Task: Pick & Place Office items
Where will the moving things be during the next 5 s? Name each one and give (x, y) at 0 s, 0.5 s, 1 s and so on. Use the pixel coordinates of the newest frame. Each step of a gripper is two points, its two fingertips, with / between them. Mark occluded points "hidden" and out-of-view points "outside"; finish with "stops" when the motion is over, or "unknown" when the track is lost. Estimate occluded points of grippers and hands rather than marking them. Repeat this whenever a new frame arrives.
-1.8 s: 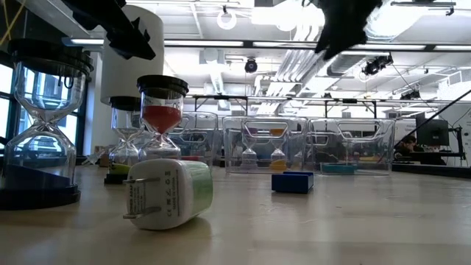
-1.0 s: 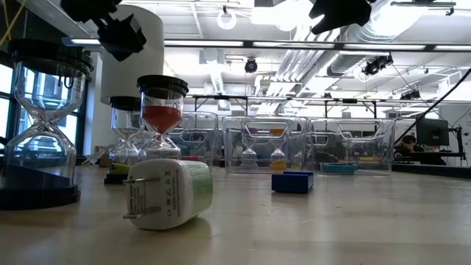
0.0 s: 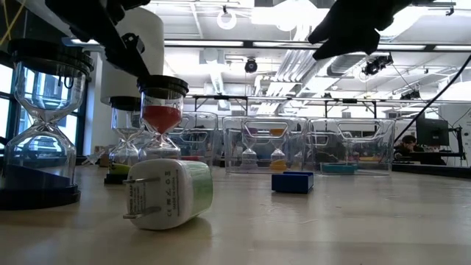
small hourglass with green sand and black caps: (125, 141) (125, 141) (125, 141) (128, 139) (130, 138) (132, 137) (155, 80) (190, 24) (225, 1) hidden hidden
robot's left gripper: (148, 75)/(124, 50) (146, 96)/(119, 82) (141, 124)/(114, 120) (142, 130)/(116, 128) (139, 134)/(125, 134) (143, 132)/(135, 132) (155, 94)/(149, 91) (196, 20)/(194, 8) outside outside outside
robot's right gripper: (308, 44)/(313, 58) (309, 48)/(313, 61) (309, 48)/(313, 61) (309, 48)/(313, 61) (309, 48)/(313, 61) (309, 48)/(313, 61) (310, 57)/(314, 68) (303, 84)/(307, 91) (280, 11)/(283, 24) outside outside

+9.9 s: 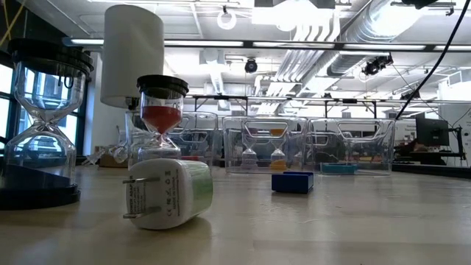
small hourglass with green sand and black caps: hidden hidden hidden hidden hidden hidden (264, 14) (283, 46) (281, 67) (272, 92) (270, 107)
robot's right gripper: outside outside outside outside outside outside (268, 33)/(274, 28) (294, 62)/(297, 64) (293, 64)/(295, 69) (284, 89)/(289, 95) (285, 108)/(291, 113)

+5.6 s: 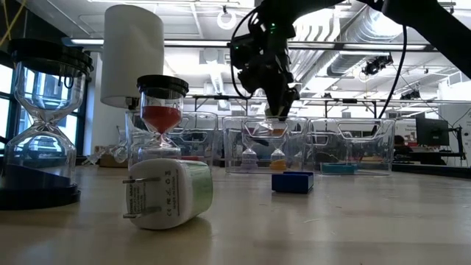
small hourglass with green sand and black caps: (269, 121) (271, 137) (276, 145) (280, 145) (268, 148) stops
robot's right gripper: (279, 116)/(285, 122) (280, 129)/(286, 134) (285, 140)/(290, 144) (295, 141)/(300, 144) (285, 136)/(293, 141) (286, 124)/(293, 128) (287, 41)/(297, 57) outside outside outside/(460, 30) outside/(454, 31)

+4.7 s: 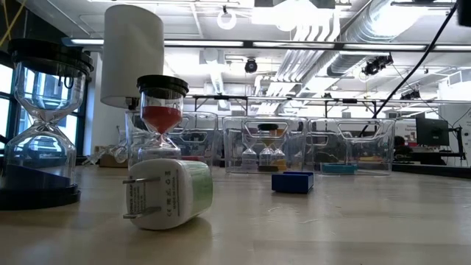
robot's right gripper: outside outside/(461, 23) outside outside outside outside outside outside outside/(470, 148) outside outside

